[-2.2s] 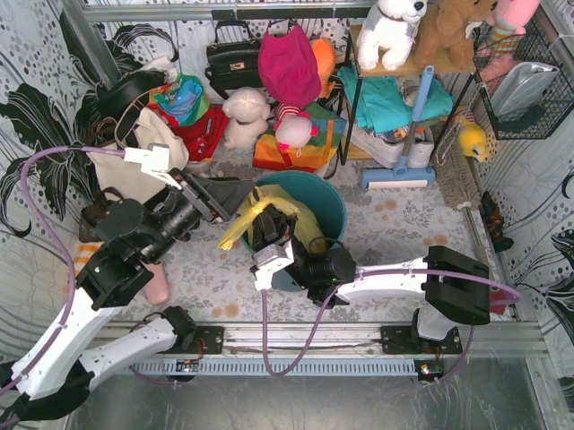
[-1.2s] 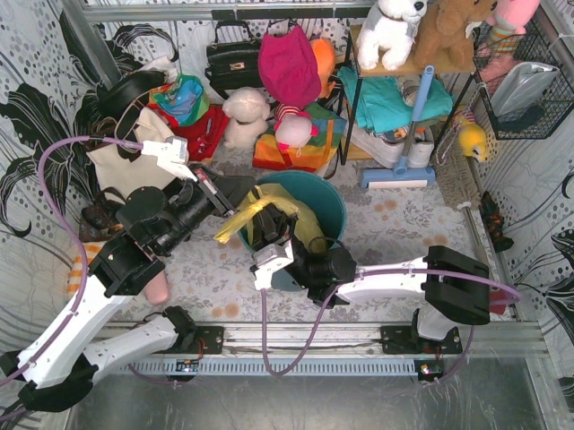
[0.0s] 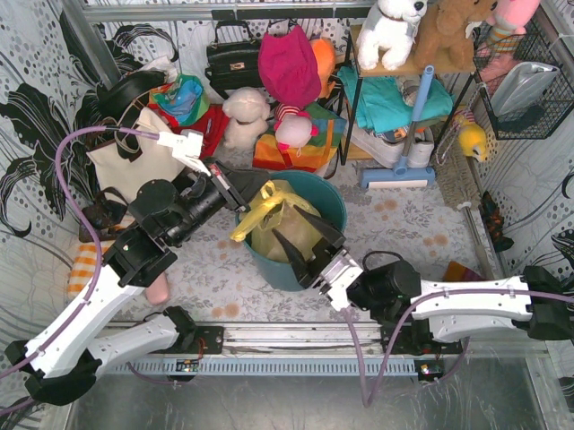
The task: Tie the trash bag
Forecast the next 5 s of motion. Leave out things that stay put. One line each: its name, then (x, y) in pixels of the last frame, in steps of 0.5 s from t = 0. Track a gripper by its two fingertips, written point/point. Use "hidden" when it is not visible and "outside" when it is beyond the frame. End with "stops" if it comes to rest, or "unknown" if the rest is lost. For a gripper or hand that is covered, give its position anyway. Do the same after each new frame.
yellow trash bag: (281, 220) (284, 221) (285, 220) (285, 221) (289, 224) (293, 227) stops
robot's left gripper: (268, 174)/(268, 174) (271, 175)/(271, 175) (271, 175)/(271, 175) (265, 174)/(265, 174) (277, 157)/(277, 157) (281, 148)/(281, 148) (273, 142)/(273, 142) (254, 155)/(266, 156) (265, 182)/(278, 179) (266, 186)/(279, 182) (268, 186)/(280, 180)
robot's right gripper: (275, 228)/(292, 209) (240, 245)/(249, 217) (234, 230)/(238, 221) (249, 228)/(249, 228) (293, 232)/(293, 232) (297, 263)/(297, 263) (295, 293)/(295, 293) (296, 277)/(296, 277) (295, 274)/(295, 274) stops

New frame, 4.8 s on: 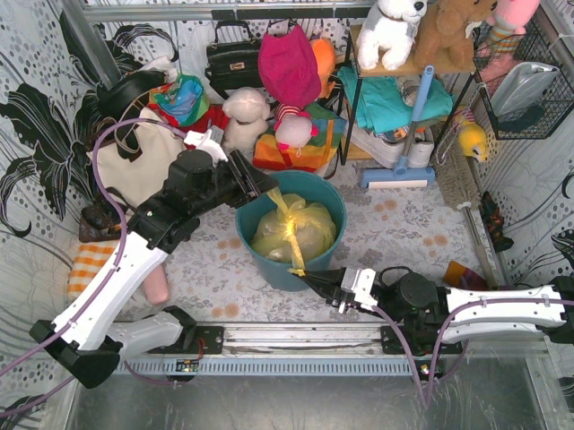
robot's left gripper: (265, 187)/(277, 181) (274, 185)/(285, 179) (281, 192)/(293, 185) (292, 178)/(292, 178) (289, 169)/(289, 169) (289, 168)/(289, 168) (294, 143)/(294, 143) (295, 159)/(295, 159) (302, 157)/(302, 157) (310, 168)/(310, 168) (311, 169)/(311, 169)
robot's right gripper: (293, 273)/(293, 273) (292, 272)/(292, 272) (291, 272)/(291, 272) (291, 272)/(291, 272) (301, 261)/(306, 252) (301, 251)/(301, 251) (298, 251)/(298, 251) (288, 278)/(288, 278) (299, 256)/(310, 239) (303, 266)/(313, 235) (308, 283)/(307, 250)

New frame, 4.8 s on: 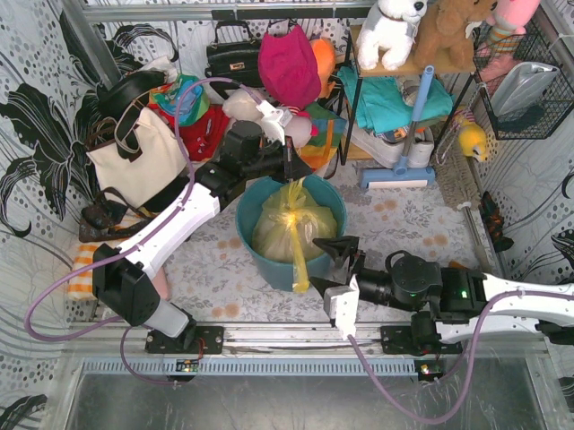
robot's left gripper: (311, 169)/(311, 169) (311, 170)/(311, 170) (312, 170)/(312, 170) (312, 171)/(312, 171) (308, 169)/(308, 169) (293, 152)/(293, 152) (293, 150)/(293, 150) (295, 128)/(295, 128) (296, 156)/(299, 157) (294, 145)/(294, 145) (295, 147)/(295, 147)
robot's right gripper: (310, 278)/(312, 244) (296, 282)/(295, 255) (290, 271)/(291, 256) (294, 262)/(295, 259) (294, 253)/(294, 253) (297, 221)/(297, 221) (280, 254)/(280, 254) (273, 243)/(273, 243) (280, 255)/(280, 255) (292, 226)/(311, 218) (286, 237)/(292, 236)

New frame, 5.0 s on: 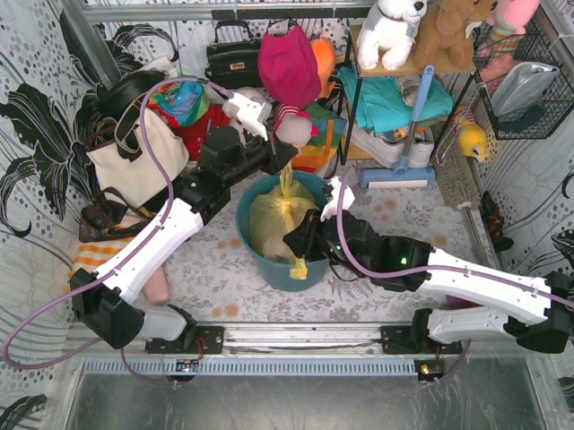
robot's left gripper: (295, 147)/(295, 147) (290, 138)/(290, 138) (290, 144)/(290, 144) (296, 129)/(296, 129) (302, 129)/(302, 129) (301, 151)/(308, 158) (251, 101)/(276, 115) (191, 167)/(227, 161) (165, 220)/(195, 206) (174, 217)/(202, 208) (182, 205)/(211, 201)
robot's right gripper: (285, 237)/(291, 236) (276, 225)/(276, 225) (286, 248)/(286, 248) (280, 209)/(280, 209) (280, 181)/(280, 181) (276, 191)/(287, 188) (296, 146)/(323, 139) (370, 149)/(408, 151) (411, 212)/(443, 220) (417, 214)/(447, 223) (401, 207)/(431, 211)

